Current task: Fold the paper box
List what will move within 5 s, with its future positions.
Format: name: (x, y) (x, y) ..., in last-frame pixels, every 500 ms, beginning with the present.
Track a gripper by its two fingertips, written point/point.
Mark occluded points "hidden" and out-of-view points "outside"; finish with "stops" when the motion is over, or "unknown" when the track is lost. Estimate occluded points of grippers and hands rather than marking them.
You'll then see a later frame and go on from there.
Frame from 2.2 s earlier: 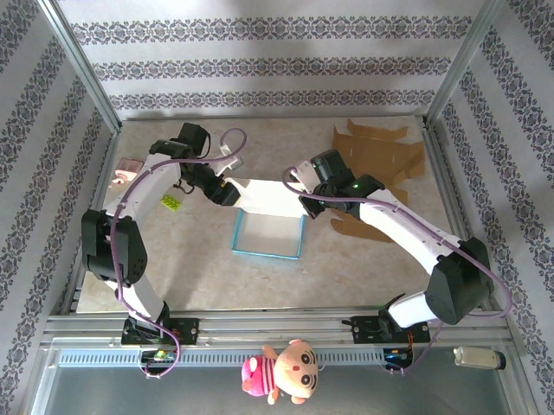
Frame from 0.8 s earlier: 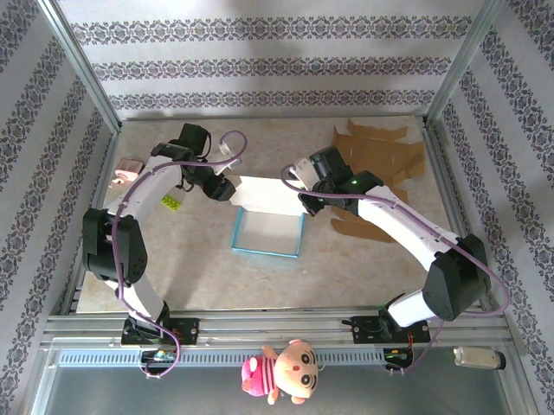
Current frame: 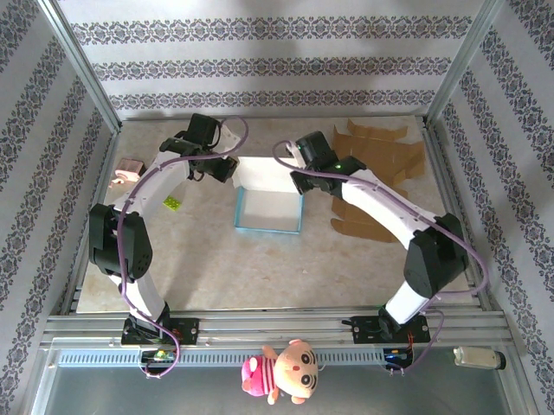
blue paper box: (268, 196) (266, 182) (266, 186) (265, 189) stops
robot's left gripper: (233, 170)/(233, 171) (232, 157)/(232, 157) (236, 167)/(237, 167) (234, 175)/(234, 175) (231, 187)/(235, 186) (226, 207)/(241, 203) (222, 210)/(239, 205) (216, 196)/(227, 185) (229, 195)/(233, 191) (225, 204)/(233, 196) (226, 191)/(237, 183)
robot's right gripper: (302, 174)/(302, 174) (295, 158)/(296, 158) (296, 167)/(296, 167) (293, 173)/(294, 173) (291, 181)/(293, 181) (285, 190)/(301, 190) (282, 193)/(304, 191) (288, 157)/(301, 161) (287, 181)/(293, 182) (291, 194)/(300, 195) (289, 180)/(302, 181)

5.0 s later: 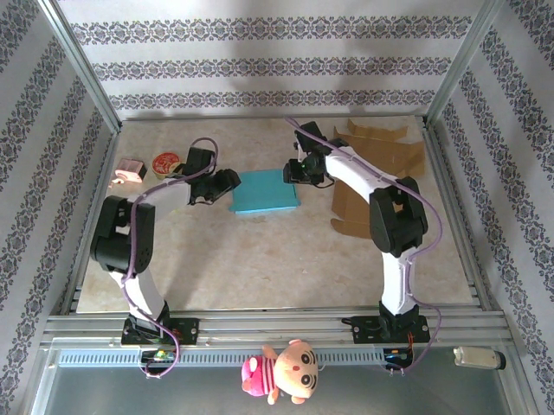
blue paper box: (264, 191) (265, 193) (267, 193) (263, 193) (267, 192) (272, 190) (280, 187) (287, 182) (289, 180) (293, 182) (294, 184)
robot's left gripper: (225, 190)/(237, 183) (232, 199)/(239, 194) (229, 195)/(240, 187) (223, 199)/(236, 189) (227, 195)/(237, 183) (238, 190)/(245, 178) (243, 191)/(253, 180) (250, 193)/(260, 182) (255, 191)/(262, 180) (259, 192)/(264, 187) (244, 191)/(262, 182)
robot's right gripper: (289, 180)/(302, 181) (291, 192)/(300, 193) (290, 185)/(301, 187) (291, 190)/(294, 191) (296, 192)/(299, 193) (302, 190)/(304, 192) (308, 188)/(311, 189) (316, 187)/(318, 189) (316, 187)/(318, 188) (314, 187)/(322, 195) (312, 162)/(334, 168)

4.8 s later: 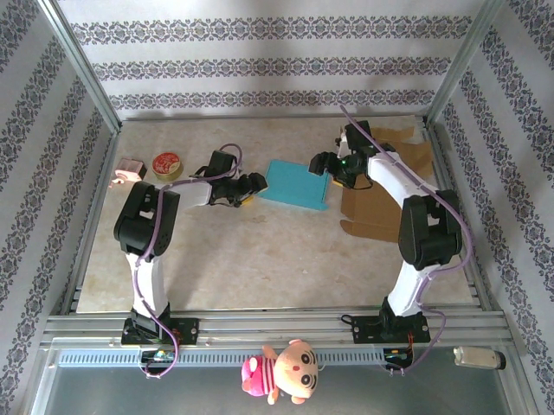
blue paper box: (294, 184) (294, 184) (273, 198) (262, 202) (267, 195) (265, 191) (262, 184) (259, 176) (263, 172) (263, 191) (259, 210)
robot's left gripper: (252, 197)/(266, 188) (239, 186)/(259, 179) (225, 189)/(246, 180) (212, 197)/(231, 186) (232, 199)/(246, 187) (248, 195)/(252, 190) (241, 183)/(244, 177) (244, 181)/(247, 174) (243, 177)/(249, 159) (165, 147)/(196, 145) (153, 183)/(187, 183)
robot's right gripper: (312, 172)/(332, 181) (322, 178)/(335, 184) (306, 189)/(310, 191) (293, 193)/(296, 194) (297, 191)/(299, 193) (297, 190)/(305, 193) (259, 206)/(281, 181) (265, 185)/(277, 164) (274, 184)/(278, 175) (269, 190)/(271, 180) (263, 216)/(265, 206)

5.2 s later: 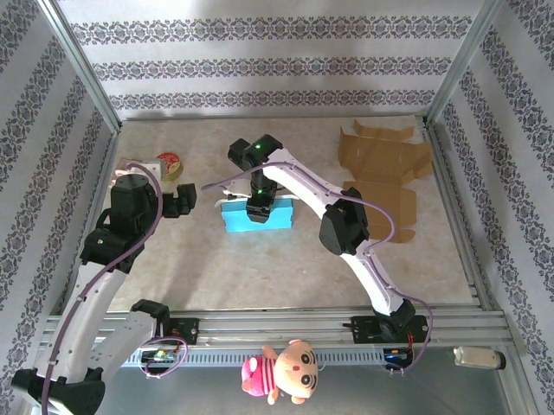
robot's left gripper: (154, 186)/(189, 186) (155, 188)/(188, 188) (181, 184)/(210, 188) (190, 184)/(217, 191) (192, 183)/(219, 189) (196, 186)/(220, 191) (210, 195)/(223, 198) (217, 196)/(223, 197) (221, 196)/(221, 196) stops
robot's right gripper: (261, 219)/(265, 205) (254, 209)/(262, 189) (293, 192)/(306, 185) (291, 195)/(297, 192) (290, 196)/(295, 193) (291, 198)/(294, 196) (292, 197)/(293, 196) (292, 197)/(293, 196) (292, 195)/(294, 194) stops

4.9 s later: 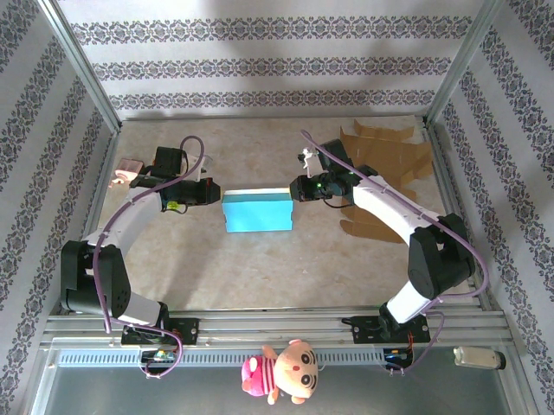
blue paper box: (257, 211) (257, 215) (257, 230) (259, 220) (257, 214) stops
robot's left gripper: (222, 195)/(222, 195) (222, 195)/(222, 195) (221, 214)/(221, 214) (222, 201)/(222, 201) (223, 196)/(223, 196) (220, 202)/(220, 202) (218, 210)/(221, 210) (214, 217)/(221, 215) (216, 215)/(224, 213) (206, 206)/(217, 203) (204, 202)/(223, 190)
robot's right gripper: (290, 193)/(293, 193) (289, 193)/(292, 194) (289, 212)/(292, 212) (290, 195)/(293, 195) (290, 194)/(292, 194) (288, 196)/(290, 195) (287, 203)/(294, 201) (281, 202)/(293, 198) (290, 185)/(304, 187) (281, 190)/(294, 198) (286, 195)/(296, 201)

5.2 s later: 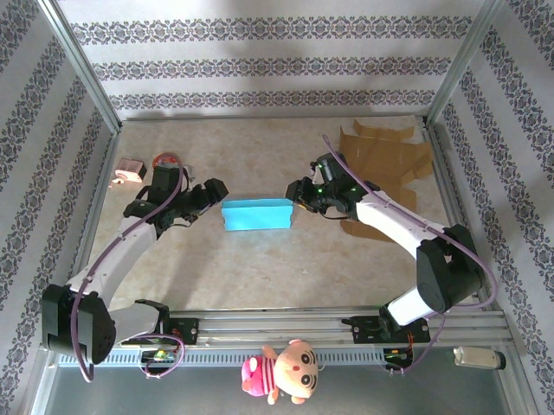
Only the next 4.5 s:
robot's left gripper: (208, 206)/(226, 192) (217, 208)/(226, 200) (215, 219)/(222, 212) (211, 221)/(223, 210) (210, 221)/(221, 211) (213, 219)/(218, 214) (215, 217)/(218, 214) (215, 217)/(218, 214) (210, 225)/(218, 216) (214, 226)/(218, 222)

